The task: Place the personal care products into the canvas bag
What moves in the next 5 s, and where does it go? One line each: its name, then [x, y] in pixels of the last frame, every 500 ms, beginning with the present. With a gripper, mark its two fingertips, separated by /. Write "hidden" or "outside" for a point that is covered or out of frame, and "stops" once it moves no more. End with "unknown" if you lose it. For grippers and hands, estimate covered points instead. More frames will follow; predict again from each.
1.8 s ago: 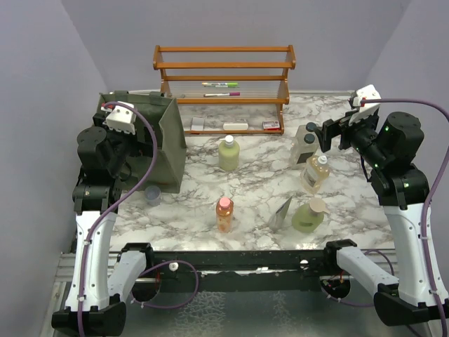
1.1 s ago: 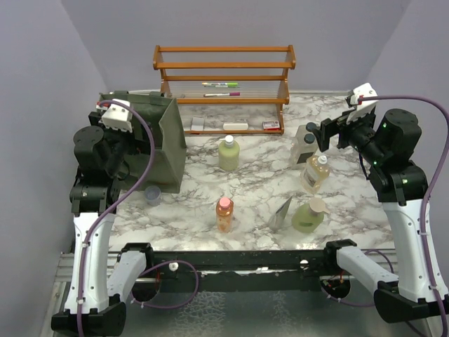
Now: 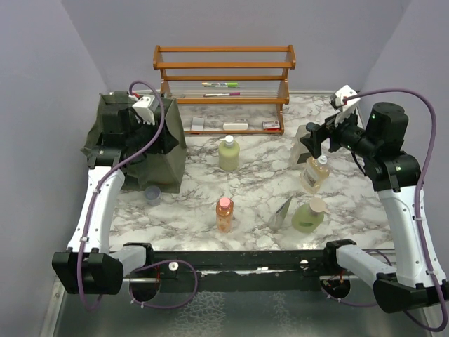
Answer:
olive green canvas bag: [139, 143] [157, 141] [173, 143] [177, 145] stops
pale green bottle with white cap: [229, 154] [229, 154] [229, 154] [229, 154] [229, 154] [229, 154] [229, 154] [229, 154] [229, 154] [229, 154] [232, 145]
robot's left gripper: [168, 139]/[179, 141] [198, 144]/[201, 145] [220, 151]/[227, 154] [223, 140]/[238, 145] [214, 112]/[233, 131] [242, 118]/[253, 141] [231, 132]/[240, 154] [226, 138]/[233, 153] [225, 141]/[231, 152] [227, 143]/[231, 149] [230, 137]/[233, 143]
robot's right gripper: [301, 137]/[325, 120] [296, 141]/[317, 122] [292, 144]/[311, 124] [289, 147]/[305, 126] [286, 149]/[302, 130] [301, 140]/[323, 125] [304, 143]/[327, 129] [302, 145]/[324, 131] stops

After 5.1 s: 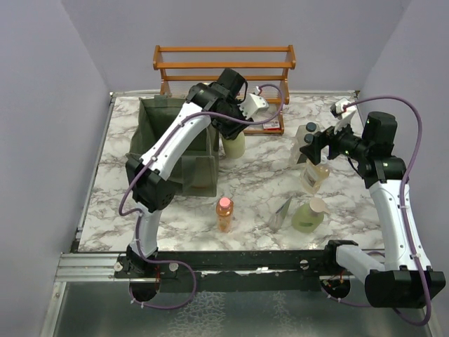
pale green bottle with white cap: [234, 141] [234, 122] [210, 104] [166, 114] [169, 136] [169, 147] [167, 149] [166, 149] [165, 150] hidden [161, 150]
robot's left gripper: [231, 131]/[235, 138] [231, 110]/[235, 119] [198, 88]/[205, 97] [159, 96]/[168, 102] [167, 122]/[175, 127] [168, 133]/[175, 137] [165, 132]/[172, 136] [163, 137]/[170, 141] [162, 137]/[169, 141] [155, 131]/[176, 142] [153, 111]/[177, 123]

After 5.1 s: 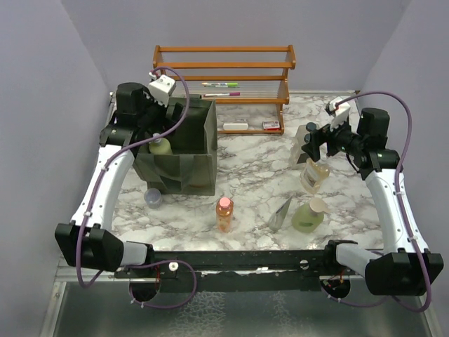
orange bottle with pink cap: [224, 215] [224, 215] [224, 215] [224, 215] [224, 215] [224, 215] [226, 211] [232, 194] [236, 174] [230, 161] [224, 142]
robot's left gripper: [153, 107]/[178, 120] [185, 98]/[205, 122] [231, 159]/[231, 189] [227, 190]/[223, 210] [228, 200]/[225, 215] [230, 201]/[228, 212] [231, 199]/[229, 207] [237, 181]/[236, 190] [242, 159]/[241, 170] [232, 141]/[235, 150] [228, 119]/[232, 127]

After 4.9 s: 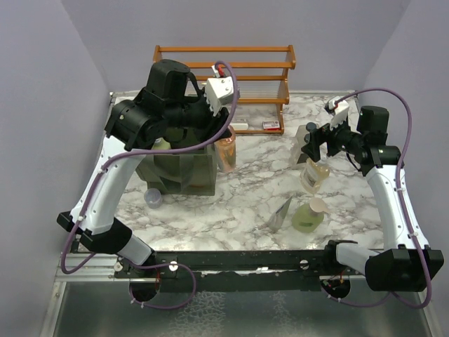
orange bottle with pink cap: [225, 147] [219, 127] [194, 108] [173, 116] [181, 129] [179, 134] [179, 138] [181, 141] [183, 145] stops
robot's left gripper: [228, 124]/[232, 133] [220, 100]/[226, 108] [192, 76]/[201, 83] [170, 85]/[180, 89] [177, 104]/[186, 107] [175, 112]/[183, 115] [170, 115]/[178, 117] [172, 116]/[179, 118] [173, 123]/[181, 126] [174, 128]/[182, 130] [175, 126]/[183, 129]

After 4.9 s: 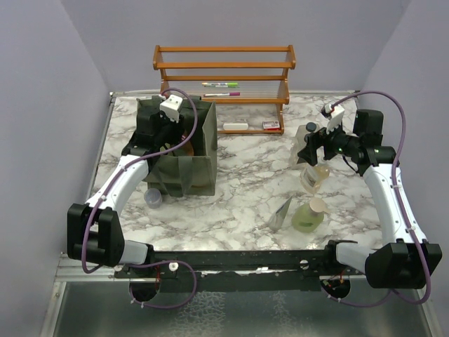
clear bottle with dark cap: [302, 152] [302, 152] [302, 152] [302, 152] [302, 152] [302, 152] [297, 154] [282, 161] [268, 169] [254, 184] [253, 188]
robot's left gripper: [175, 126]/[183, 129] [172, 123]/[184, 128] [168, 118]/[186, 125] [161, 106]/[185, 116] [151, 92]/[179, 104] [150, 90]/[178, 102] [149, 90]/[178, 102] [149, 91]/[178, 103] [155, 87]/[182, 103] [164, 93]/[189, 112] [178, 102]/[198, 124]
robot's right gripper: [299, 153]/[318, 141] [299, 153]/[318, 141] [299, 154]/[317, 142] [299, 152]/[318, 140] [306, 144]/[328, 132] [302, 143]/[324, 133] [298, 146]/[320, 138] [295, 147]/[313, 140] [265, 166]/[276, 151] [250, 191]/[251, 171] [253, 193]/[255, 168]

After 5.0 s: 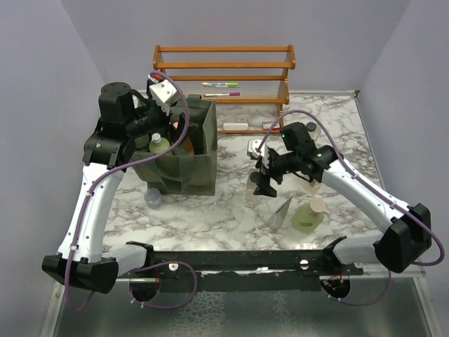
clear bottle with dark cap: [253, 188] [253, 188] [253, 188] [253, 188] [253, 188] [253, 188] [253, 188] [250, 185] [252, 158] [208, 120] [182, 122]
robot's left gripper: [179, 102]/[198, 125] [209, 111]/[220, 137] [247, 144]/[248, 171] [254, 166]/[250, 191] [256, 166]/[252, 190] [260, 170]/[256, 193] [260, 174]/[257, 193] [256, 172]/[253, 191] [253, 138]/[253, 164] [195, 95]/[210, 119] [163, 101]/[184, 113]
robot's right gripper: [253, 193]/[255, 168] [279, 161]/[291, 138] [318, 138]/[342, 124] [319, 141]/[343, 129] [321, 143]/[345, 132] [320, 145]/[343, 134] [319, 145]/[342, 134] [321, 143]/[344, 131] [325, 140]/[346, 123] [309, 141]/[326, 122] [267, 142]/[275, 120]

